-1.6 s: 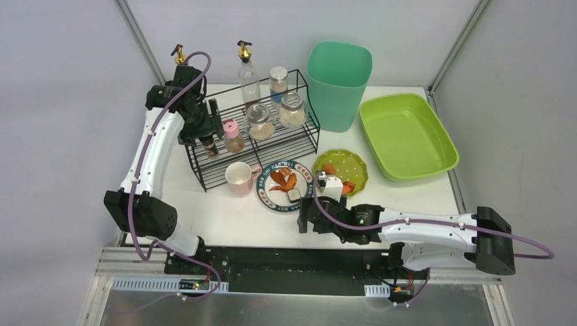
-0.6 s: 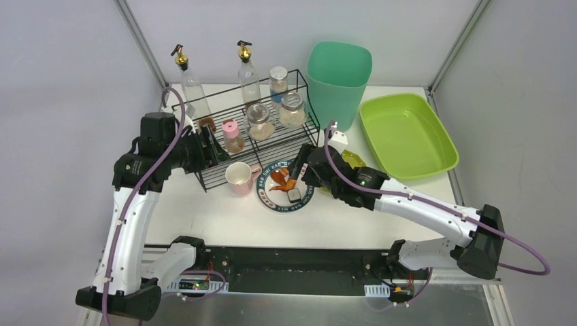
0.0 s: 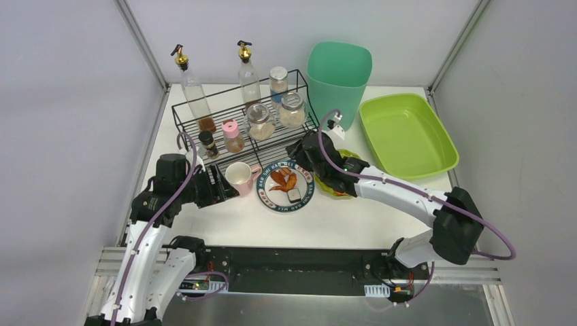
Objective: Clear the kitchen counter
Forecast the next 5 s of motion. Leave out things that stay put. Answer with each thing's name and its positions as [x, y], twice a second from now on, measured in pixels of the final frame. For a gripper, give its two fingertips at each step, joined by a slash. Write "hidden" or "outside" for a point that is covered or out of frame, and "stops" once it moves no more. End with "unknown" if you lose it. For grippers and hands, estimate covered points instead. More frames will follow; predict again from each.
black wire rack: [246, 131] [246, 131] [246, 131] [244, 129] [233, 123] [216, 117] [206, 114] stops
gold-spout bottle with brown liquid: [195, 94] [195, 94] [195, 94] [192, 93] [181, 92] [164, 91] [152, 92] stops
gold-spout clear bottle: [249, 80] [249, 80] [249, 80] [246, 79] [233, 74] [214, 68] [201, 66] stops
blue-label shaker: [279, 86] [279, 86] [279, 86] [275, 83] [261, 76] [241, 69] [229, 68] stops
round glass jar: [260, 122] [260, 122] [260, 122] [258, 120] [248, 113] [231, 106] [219, 104] stops
round glass jar: [292, 110] [292, 110] [292, 110] [289, 107] [278, 99] [259, 90] [247, 87] stops
pink-lid spice jar: [233, 137] [233, 137] [233, 137] [231, 135] [224, 130] [208, 124] [197, 122] stops
black-lid spice jar: [208, 144] [208, 144] [208, 144] [208, 143] [201, 139] [187, 135] [176, 133] stops
robot's right gripper: [288, 148]/[296, 153] [282, 142]/[286, 146] [278, 138]/[282, 142] [277, 138]/[277, 138] [270, 129]/[270, 129] [248, 119]/[248, 119] [233, 120]/[241, 129] [244, 132]/[260, 146] [289, 142]/[310, 154] [333, 176]/[353, 188] [338, 148]/[363, 160]

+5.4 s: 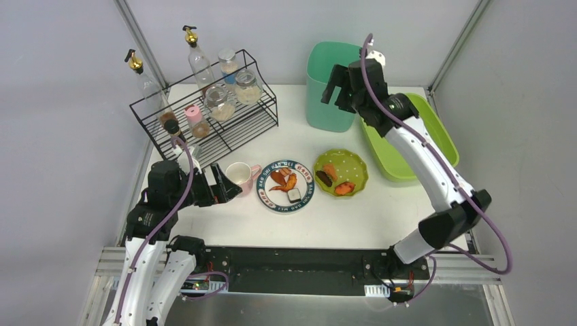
teal waste bin: [338, 86] [338, 86] [338, 86] [338, 86] [337, 87] [333, 93] [316, 108] [310, 118] stops
robot's right gripper: [325, 94]/[352, 101] [306, 78]/[329, 76] [297, 77]/[316, 71] [301, 78]/[313, 74] [306, 82]/[308, 81] [303, 85]/[303, 85] [289, 106]/[289, 106] [280, 124]/[282, 122] [278, 124]/[292, 115] [308, 122]/[331, 118] [322, 182]/[337, 188]

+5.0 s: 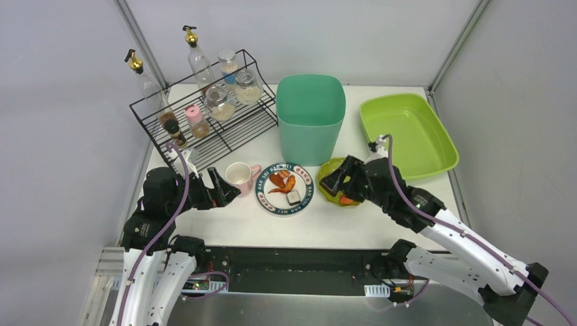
white plate with teal lettered rim: [284, 188] [284, 188] [284, 188] [284, 187] [285, 188] [288, 192] [285, 187] [286, 163] [301, 115] [327, 92] [331, 94]
orange chicken wing: [285, 186] [285, 186] [285, 186] [285, 185] [286, 185] [289, 188] [285, 183] [286, 159] [302, 111] [327, 89] [328, 93]
reddish-brown meat piece: [277, 180] [277, 180] [277, 180] [276, 179] [277, 179] [280, 183] [274, 178] [272, 154] [290, 106] [316, 85] [320, 91]
small striped meat piece: [284, 174] [284, 174] [284, 174] [284, 173] [284, 173] [287, 176] [280, 169] [279, 144] [298, 99] [325, 79] [327, 84]
white and black sushi piece: [293, 197] [293, 197] [293, 197] [292, 196] [292, 197] [296, 200] [295, 195] [298, 172] [311, 125] [334, 100] [338, 102]
robot's right gripper: [323, 180]/[338, 186] [309, 200]/[321, 210] [302, 199]/[308, 208] [301, 197]/[304, 203] [302, 200]/[302, 201] [307, 203]/[308, 203] [308, 197]/[308, 197] [314, 177]/[314, 177] [324, 125]/[325, 126] [356, 104]/[356, 105] [355, 101]/[355, 101]

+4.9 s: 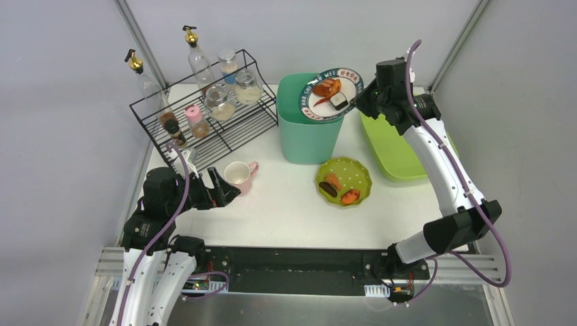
white plate with teal lettered rim: [331, 95] [334, 91] [316, 78] [353, 74] [420, 92] [426, 112] [408, 129] [401, 127] stops
orange chicken wing: [330, 92] [320, 99] hidden hidden hidden hidden hidden hidden hidden hidden hidden
robot's right gripper: [354, 101]/[354, 101] [355, 93]/[356, 93] [338, 74]/[339, 74] [377, 50]/[378, 50] [459, 86]/[460, 87] [434, 133]/[434, 133] [419, 143]/[419, 143] [410, 140]/[410, 146] [407, 133]/[411, 153] [393, 123]/[405, 143] [371, 181]/[384, 197]

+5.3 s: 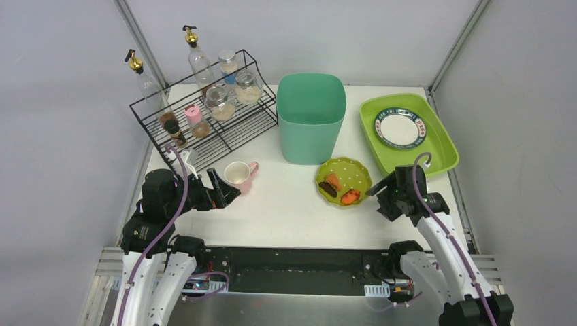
green dotted plate: [344, 182] [344, 182] [345, 181] [350, 178] [348, 188] [346, 182] [344, 169] [343, 139] [343, 109] [338, 95] [331, 88]
dark brown food piece: [328, 188] [328, 188] [329, 187] [332, 179] [330, 191] [327, 187] [324, 176] [322, 147] [322, 118] [319, 106] [313, 105]
orange fried chicken piece: [334, 181] [334, 181] [335, 180] [342, 172] [341, 182] [338, 176] [334, 164] [333, 133] [333, 104] [326, 93] [314, 93]
red-orange shrimp piece: [350, 196] [350, 196] [350, 196] [350, 192] [351, 203] [350, 199] [351, 187] [352, 158] [351, 126] [347, 110] [340, 103]
robot's right gripper: [367, 193]/[379, 208] [367, 194]/[373, 205] [365, 192]/[368, 198] [366, 197]/[366, 197] [367, 206]/[368, 206] [368, 201]/[368, 202] [370, 188]/[370, 188] [374, 161]/[374, 161] [373, 118]/[373, 118] [371, 105]/[371, 105] [359, 88]/[360, 88]

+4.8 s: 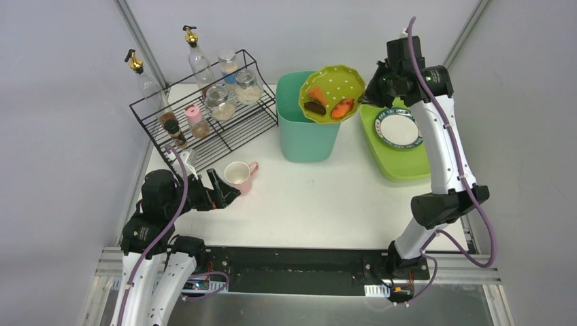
green dotted plate: [332, 94] [329, 81] [319, 88] [309, 92] [302, 90] [294, 81] [294, 72] [308, 65] [384, 48] [413, 93] [415, 109]
dark brown food piece: [315, 108] [311, 101] [308, 111] [304, 117] [305, 117] hidden hidden hidden hidden hidden hidden
orange fried chicken piece: [317, 96] [311, 88] [304, 100] [297, 107] [295, 108] hidden hidden hidden hidden hidden hidden
red-orange shrimp piece: [343, 108] [336, 97] [328, 103] [318, 107] [316, 106] hidden hidden hidden hidden hidden hidden
robot's right gripper: [363, 99]/[363, 100] [359, 84]/[359, 84] [348, 77]/[348, 77] [336, 81]/[336, 81] [326, 76]/[326, 76] [314, 59]/[314, 59] [314, 53]/[314, 53] [338, 48]/[338, 48] [420, 46]/[421, 46] [453, 102]/[453, 102] [441, 123]/[441, 123]

